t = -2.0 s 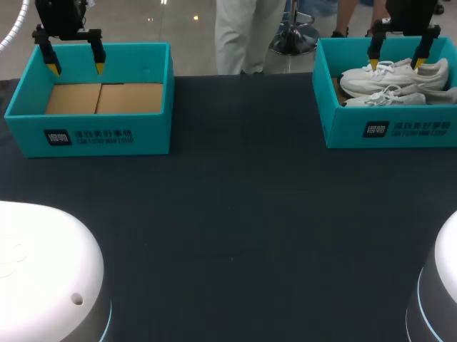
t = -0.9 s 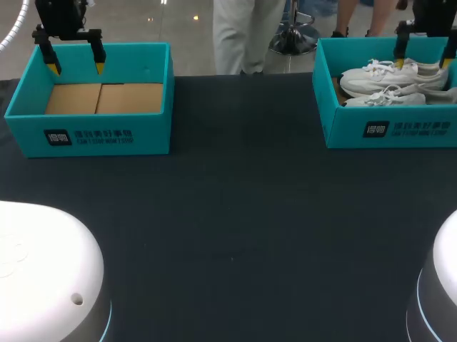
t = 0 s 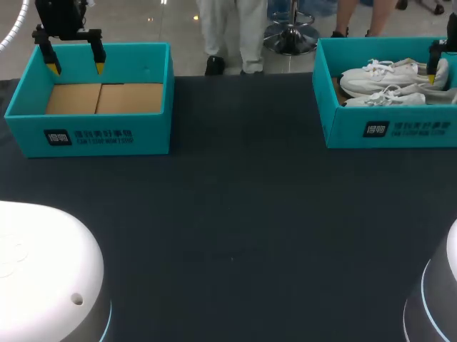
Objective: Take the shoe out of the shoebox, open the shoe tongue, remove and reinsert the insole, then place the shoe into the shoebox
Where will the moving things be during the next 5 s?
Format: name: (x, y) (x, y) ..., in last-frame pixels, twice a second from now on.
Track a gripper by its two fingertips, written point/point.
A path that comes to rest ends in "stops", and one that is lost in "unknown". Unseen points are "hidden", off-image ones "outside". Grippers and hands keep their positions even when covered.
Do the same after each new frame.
white sneaker: (401, 104) (401, 104) (401, 104) (402, 104) (402, 105) (401, 104) (401, 102) (405, 94) (408, 80) (411, 65) (413, 51)
robot's right gripper: (433, 82)/outside (439, 91)/outside (439, 96)/outside (438, 102)/outside (439, 107)/outside (451, 109)/outside (453, 108)/outside outside outside outside outside

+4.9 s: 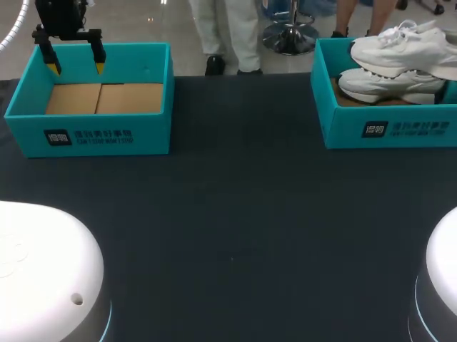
white sneaker: (413, 51) (413, 51) (397, 58) (378, 68) (346, 90) (330, 100) (324, 103) (318, 105) (280, 139) (255, 164) (242, 189)
robot's right gripper: outside outside outside (442, 66)/(447, 66) (413, 85)/(417, 86) (398, 95)/(402, 96) (398, 96)/(403, 96) (388, 100)/(393, 100) (360, 127)/(365, 128) (327, 161)/(331, 161) (315, 181)/(319, 181)

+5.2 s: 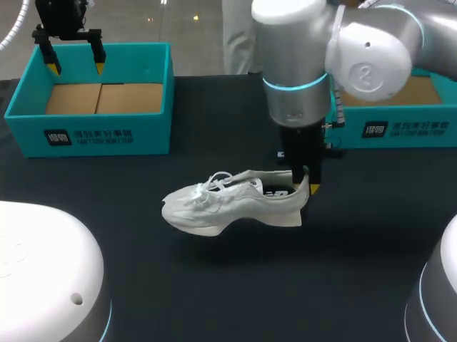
white sneaker: (235, 202) (231, 217) (231, 223) stops
robot's right gripper: (308, 191)/(312, 191) (298, 210)/(302, 210) (295, 217)/(298, 217) (284, 215)/(301, 216) (271, 199)/(310, 201) (273, 172)/(315, 174) (280, 169)/(322, 172) (285, 168)/(325, 160) (298, 177)/(326, 158) (305, 185)/(317, 156) (307, 184)/(315, 155)

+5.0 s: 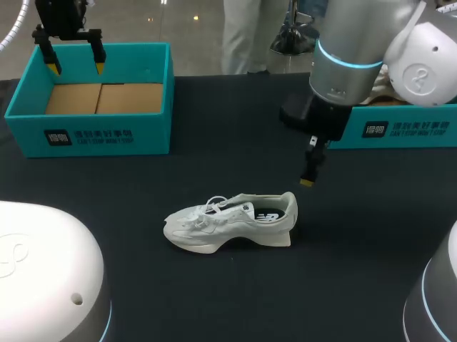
robot's right gripper: (307, 184)/(315, 155) (306, 184)/(315, 155) (301, 181)/(308, 151) (312, 189)/(311, 159) (325, 189)/(323, 158) (321, 187)/(318, 155) (332, 202)/(327, 167) (337, 218)/(330, 185) (338, 217)/(331, 185) (338, 218)/(331, 185) (333, 220)/(328, 188)

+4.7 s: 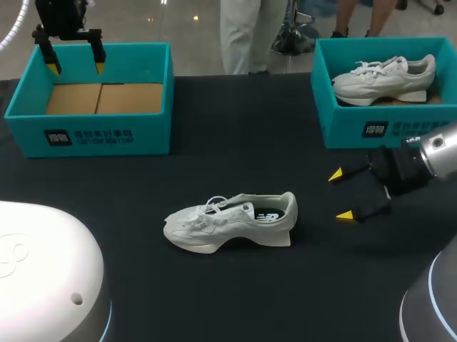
robot's left gripper: (61, 73)/(98, 73) (61, 73)/(97, 73) (61, 73)/(98, 73) (61, 73)/(98, 73) (61, 73)/(98, 73) (61, 73)/(97, 73) (61, 73)/(98, 73) (61, 73)/(98, 73) (61, 73)/(98, 73) (58, 82)/(96, 80) (74, 101)/(114, 100)
robot's right gripper: (338, 217)/(331, 185) (326, 222)/(321, 191) (309, 229)/(305, 198) (292, 228)/(288, 198) (284, 233)/(278, 203) (276, 235)/(272, 206) (272, 238)/(269, 212) stops

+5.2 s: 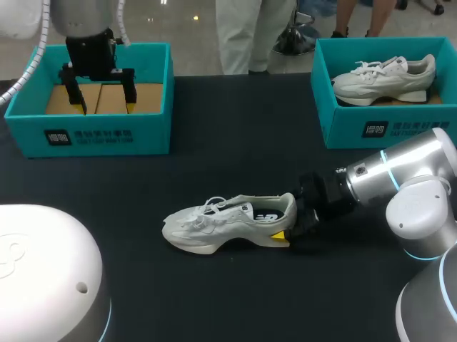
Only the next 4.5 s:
robot's left gripper: (85, 112)/(125, 111) (112, 136)/(151, 136) (150, 151)/(189, 152) (187, 177)/(226, 181) (201, 186)/(240, 192) (205, 188)/(243, 193) (213, 197)/(251, 204) (217, 202)/(255, 209) (213, 205)/(250, 213) (204, 205)/(242, 209)

